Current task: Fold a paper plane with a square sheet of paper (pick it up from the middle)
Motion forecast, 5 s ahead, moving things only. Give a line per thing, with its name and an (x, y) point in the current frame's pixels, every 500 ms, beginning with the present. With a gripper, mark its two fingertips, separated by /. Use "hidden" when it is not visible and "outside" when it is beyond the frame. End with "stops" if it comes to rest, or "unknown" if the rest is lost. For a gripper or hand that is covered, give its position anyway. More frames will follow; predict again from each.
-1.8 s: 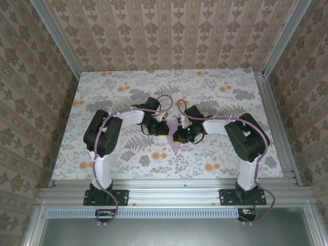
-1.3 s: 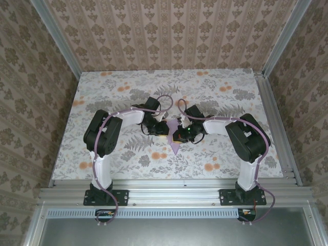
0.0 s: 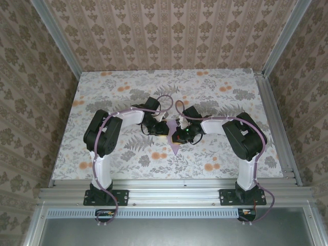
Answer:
robot's left gripper: (166, 135)/(167, 135) (166, 135)/(167, 135) (166, 135)/(167, 135) (164, 134)/(165, 133) (168, 137)/(169, 136) (171, 138)/(171, 138) (171, 141)/(171, 141) stops
robot's right gripper: (172, 142)/(172, 142) (170, 142)/(173, 142) (169, 141)/(173, 142) (170, 142)/(173, 142) (172, 142)/(173, 143) (173, 142)/(173, 142) (173, 142)/(173, 142) (174, 142)/(174, 143) (176, 144)/(176, 144) (180, 145)/(180, 145) (176, 141)/(176, 141)

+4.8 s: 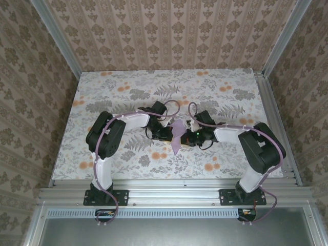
robot's right gripper: (180, 143)/(180, 143) (173, 146)/(174, 147) (174, 150)/(174, 151) (175, 155)/(175, 155) (178, 158)/(178, 159) (179, 138)/(179, 138) (180, 139)/(180, 139) (185, 136)/(185, 136) (187, 132)/(187, 133) (184, 136)/(187, 137) (183, 136)/(186, 137)

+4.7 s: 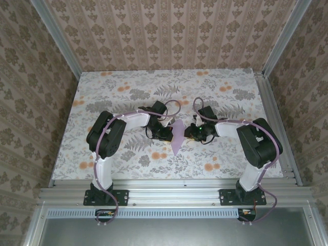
robot's right gripper: (184, 136)/(187, 138) (182, 136)/(185, 137) (182, 135)/(184, 136) (180, 136)/(181, 136) (178, 135)/(178, 135) (175, 135)/(175, 135) (173, 136)/(174, 136) stops

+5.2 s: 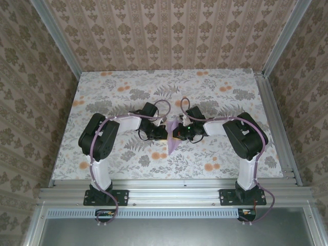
robot's left gripper: (166, 139)/(166, 139) (166, 139)/(166, 139) (166, 139)/(166, 139) (166, 139)/(166, 139) (166, 139)/(166, 139) (166, 139)/(166, 139) (163, 135)/(164, 135) (160, 129)/(162, 128) (166, 128)/(169, 127) (166, 132)/(168, 131) (166, 132)/(168, 132)
robot's right gripper: (172, 137)/(173, 137) (172, 137)/(172, 137) (170, 135)/(171, 135) (169, 136)/(170, 136) (169, 135)/(169, 136) (168, 136)/(169, 137) (166, 135)/(169, 137) (166, 135)/(169, 137) (167, 136)/(169, 137) (168, 137)/(170, 138) (169, 137)/(170, 138)

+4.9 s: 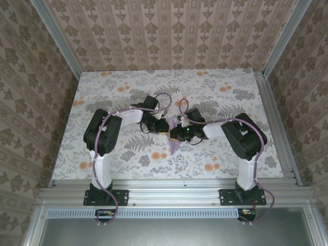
robot's right gripper: (169, 137)/(170, 138) (170, 138)/(171, 139) (170, 139)/(171, 139) (171, 139)/(171, 139) (171, 139)/(171, 139) (171, 139)/(171, 139) (171, 139)/(171, 139) (171, 138)/(172, 138) (176, 139)/(177, 139) (181, 135)/(183, 136) (182, 136)/(183, 136)

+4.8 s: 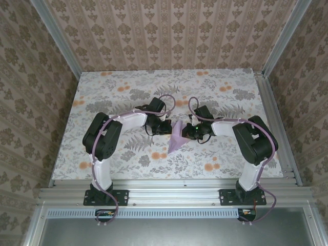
robot's left gripper: (170, 134)/(170, 134) (171, 135)/(171, 135) (171, 134)/(171, 134) (171, 136)/(171, 136) (171, 136)/(171, 136) (171, 136)/(171, 136) (169, 136)/(172, 137) (171, 137)/(176, 137) (170, 145)/(175, 146) (172, 146)/(174, 146) (171, 147)/(172, 147)
robot's right gripper: (182, 136)/(183, 136) (182, 136)/(183, 136) (182, 136)/(183, 136) (180, 131)/(181, 131) (176, 133)/(177, 133) (179, 134)/(180, 134) stops

